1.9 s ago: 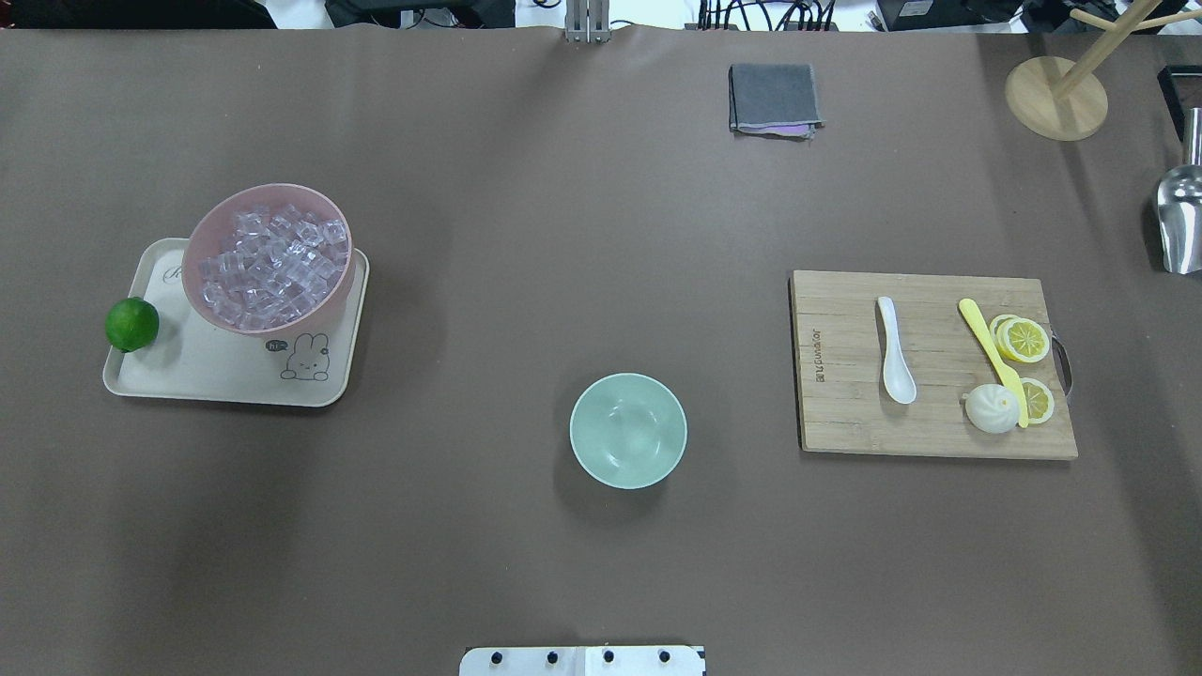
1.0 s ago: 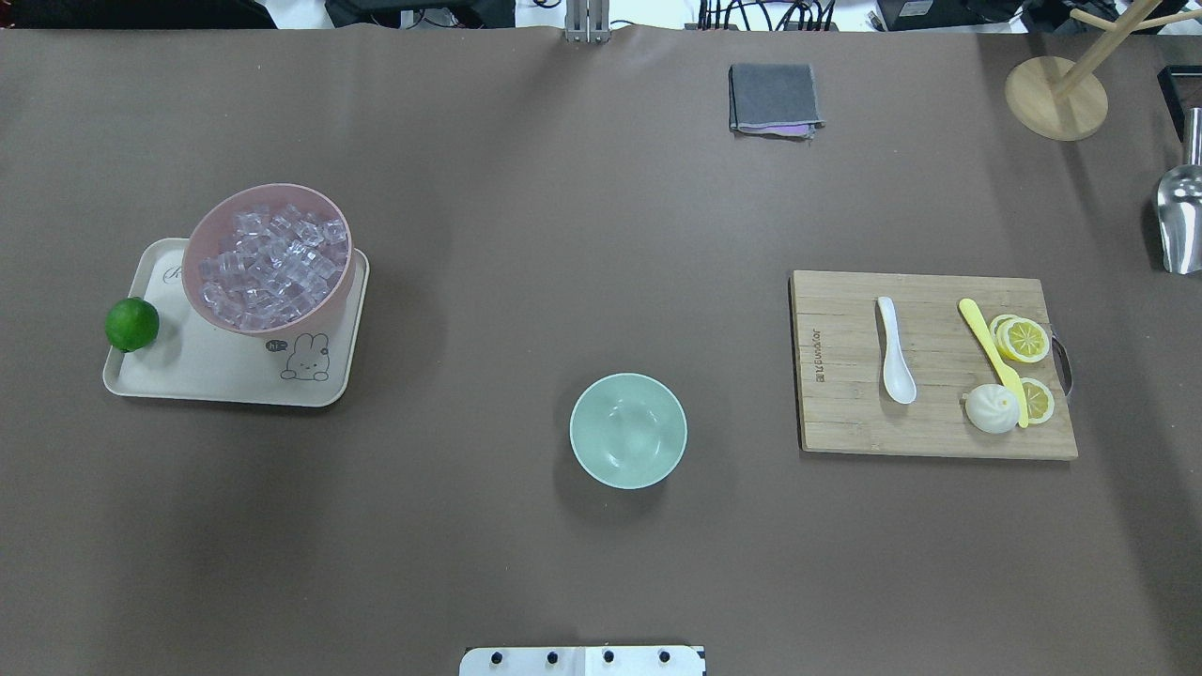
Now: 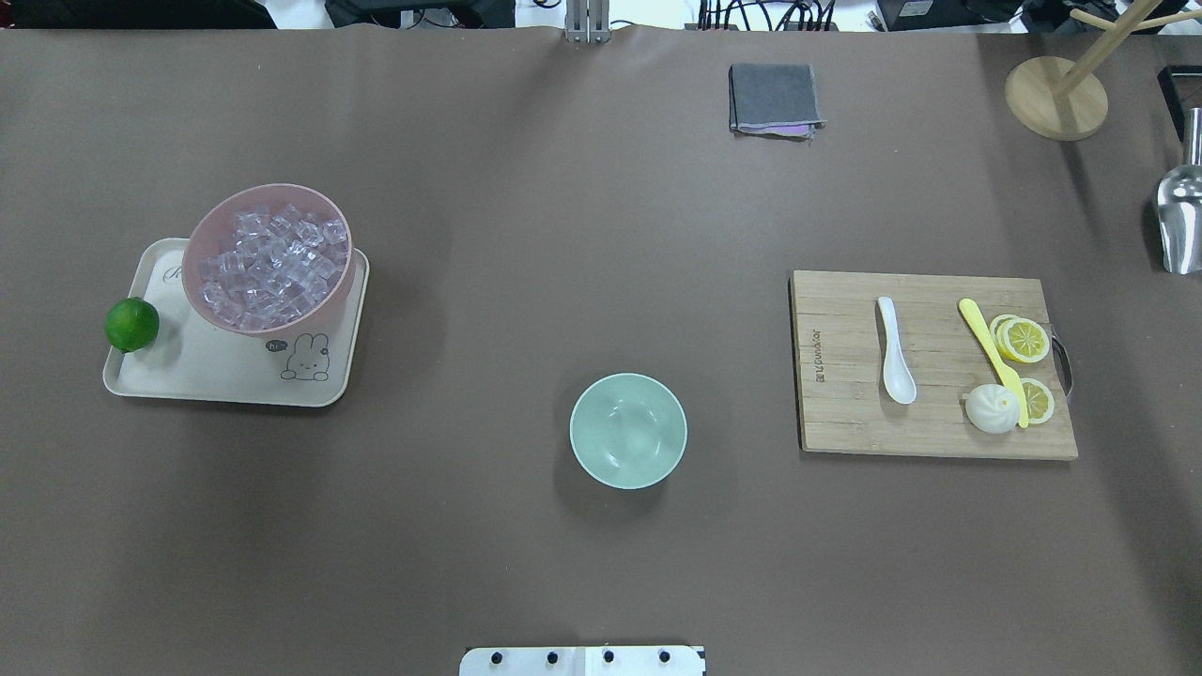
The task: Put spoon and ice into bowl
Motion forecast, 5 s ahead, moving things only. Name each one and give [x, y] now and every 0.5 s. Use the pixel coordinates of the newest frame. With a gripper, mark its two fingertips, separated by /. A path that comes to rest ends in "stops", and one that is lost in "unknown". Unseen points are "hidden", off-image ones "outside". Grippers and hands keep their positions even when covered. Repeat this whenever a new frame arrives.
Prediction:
robot's left gripper: outside outside [74, 166]/[145, 166] [167, 215]/[238, 208] [206, 227]/[270, 221] [231, 235]/[272, 232] [231, 237]/[269, 235] [233, 237]/[269, 237] [234, 236]/[269, 236] [230, 230]/[266, 232] [234, 225]/[270, 227]
robot's right gripper: outside outside outside [1140, 224]/outside [1113, 228]/[1194, 233] stops

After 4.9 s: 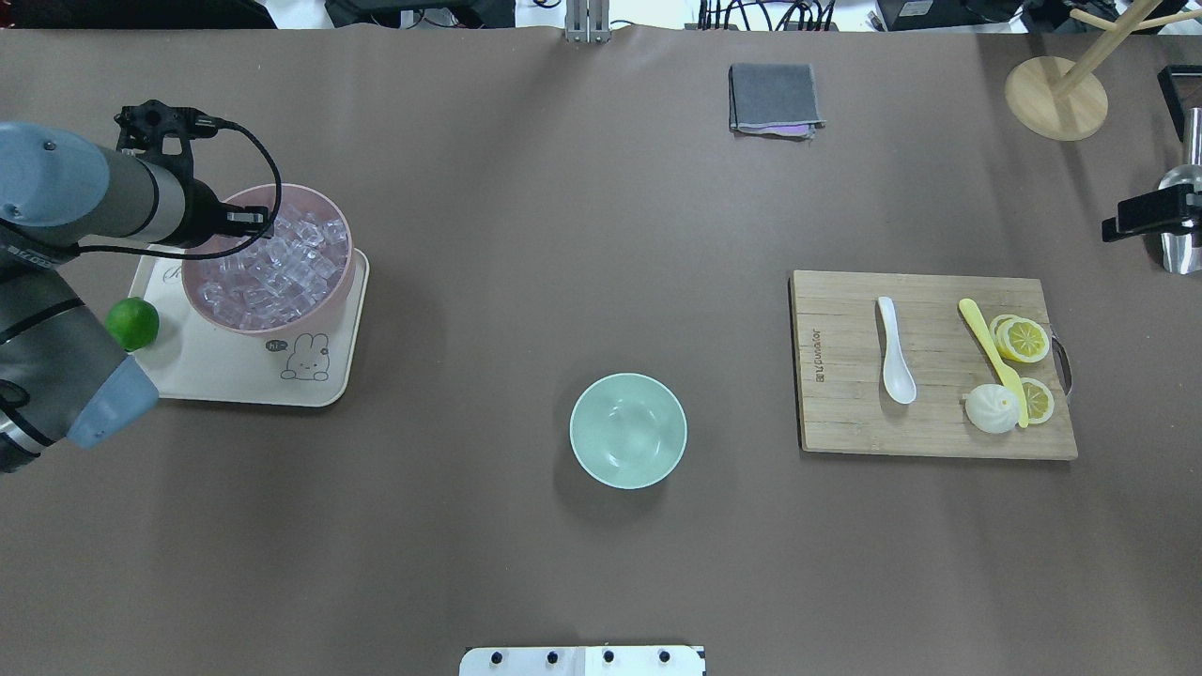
clear ice cube: [263, 227] [268, 221] [267, 211] [290, 196] [439, 277] [563, 377] [603, 415] [625, 433] [635, 446] stops
robot's left gripper: [233, 226]/[269, 228] [243, 221]/[273, 223] [247, 211]/[268, 212] [263, 184]/[285, 183] [411, 255]/[432, 249] [545, 373]/[566, 368] [599, 427]/[620, 422] [600, 432]/[628, 426] [550, 408]/[626, 391] [341, 228]/[427, 223] [42, 106]/[130, 131]
robot's right gripper: [1108, 232]/[1190, 236] [1108, 232]/[1190, 236] [1109, 232]/[1190, 236] [1109, 233]/[1191, 237] [1105, 234]/[1187, 240] [1071, 234]/[1153, 242] [1036, 230]/[1118, 239] [1028, 232]/[1110, 240] [1001, 238]/[1080, 250] [947, 261]/[1022, 274] [862, 294]/[933, 298]

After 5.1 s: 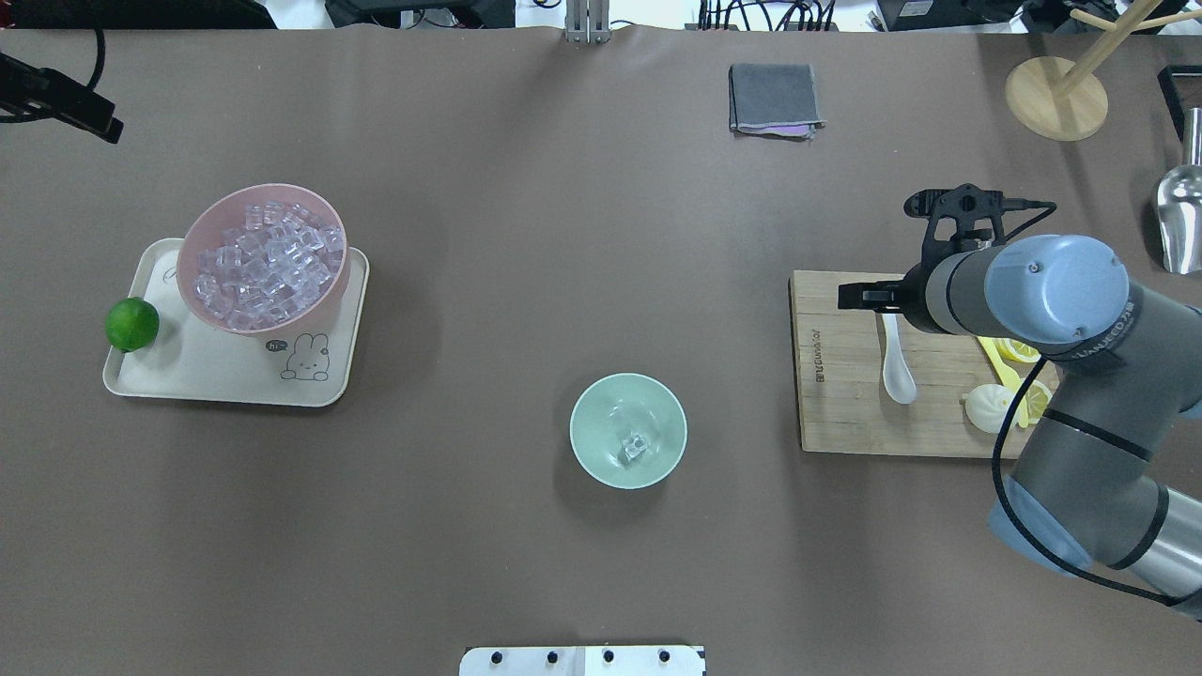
white ceramic spoon: [896, 355] [896, 355] [890, 353] [870, 348] [849, 342] [815, 339] [758, 343] [696, 385] [656, 412] [646, 415] [646, 415]
robot's left gripper: [30, 104]/[117, 131] outside/[85, 134] [3, 103]/[88, 133] [4, 103]/[89, 133] [4, 102]/[89, 132] outside/[85, 131] outside/[5, 103] outside outside outside outside
robot's right gripper: [856, 298]/[925, 299] [867, 314]/[928, 312] [868, 324]/[916, 326] [866, 329]/[901, 333] [870, 331]/[875, 331] [818, 306]/[822, 308] [770, 314]/[775, 318] [710, 372]/[714, 376] [674, 384]/[680, 390] [660, 354]/[711, 395] [686, 284]/[755, 328]

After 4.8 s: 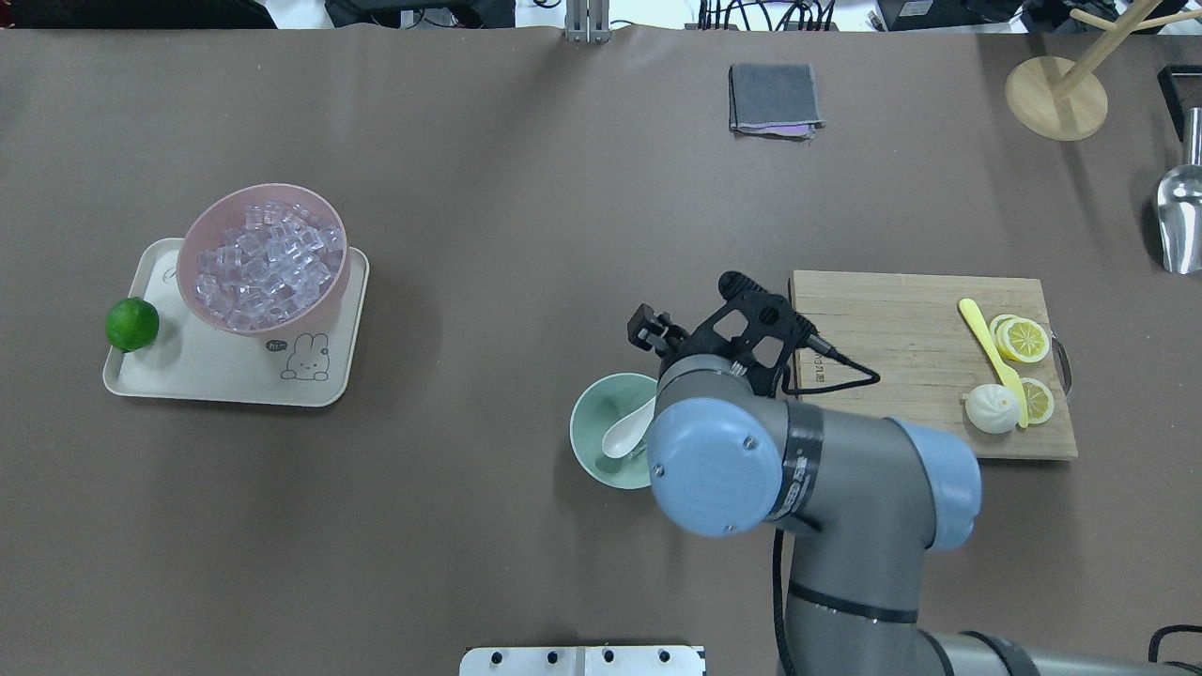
robot's right gripper: [665, 322]/[731, 368] [732, 229]/[809, 265] [868, 183]/[957, 191] [1080, 176]/[1171, 159] outside outside outside outside outside stops

